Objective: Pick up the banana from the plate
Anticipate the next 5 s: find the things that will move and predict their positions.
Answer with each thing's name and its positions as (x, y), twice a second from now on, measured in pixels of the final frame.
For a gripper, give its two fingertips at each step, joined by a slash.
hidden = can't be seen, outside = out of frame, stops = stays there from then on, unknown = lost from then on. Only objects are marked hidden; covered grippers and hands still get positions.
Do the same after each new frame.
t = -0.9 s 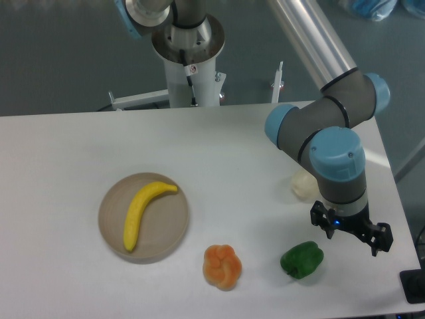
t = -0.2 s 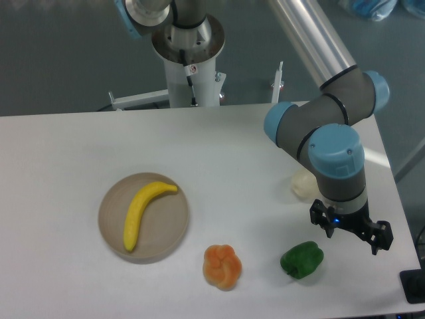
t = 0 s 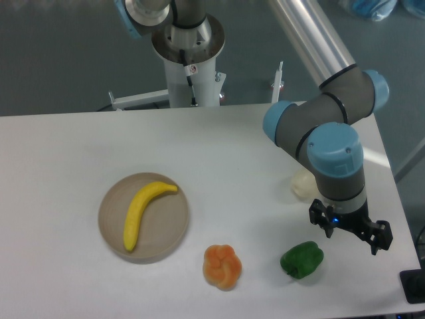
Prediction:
yellow banana: (141, 209) (141, 209) (141, 209) (141, 209) (141, 209) (141, 209) (141, 209) (141, 209) (140, 209) (139, 210) (173, 208)
gripper: (377, 250)/(334, 234) (359, 253)/(315, 240) (306, 226)/(262, 220) (223, 213)/(183, 205) (180, 206)/(144, 196) (161, 207)/(128, 197) (151, 209)/(120, 197) (149, 210)/(118, 198) (143, 209)/(131, 205) (141, 209)/(131, 205) (170, 211)/(159, 207)

